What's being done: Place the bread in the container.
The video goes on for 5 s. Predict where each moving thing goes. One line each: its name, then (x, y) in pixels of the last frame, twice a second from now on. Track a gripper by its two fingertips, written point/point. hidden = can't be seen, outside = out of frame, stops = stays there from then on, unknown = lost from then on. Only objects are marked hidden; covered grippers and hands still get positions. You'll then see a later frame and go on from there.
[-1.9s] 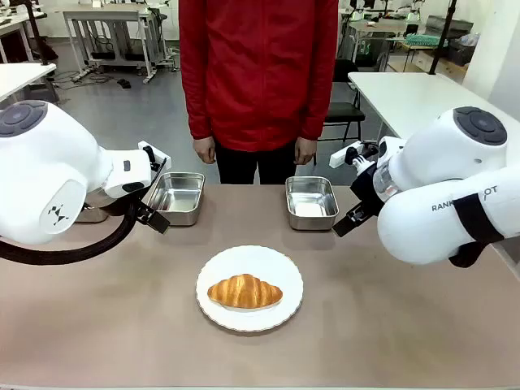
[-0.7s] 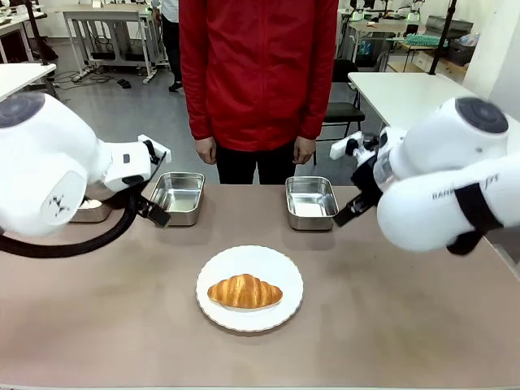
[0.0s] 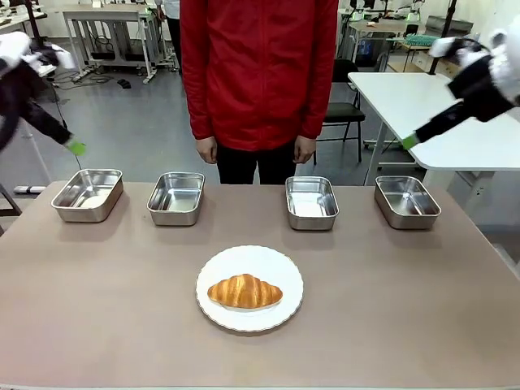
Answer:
robot's left gripper: (77, 152)/(64, 138) (53, 146)/(46, 132) (50, 144)/(43, 130) (12, 114)/(4, 102) outside outside stops
robot's right gripper: (430, 136)/(409, 146) (445, 141)/(428, 151) (458, 135)/(440, 145) (505, 112)/(491, 122) outside/(510, 121) outside/(510, 113) outside/(510, 110) stops

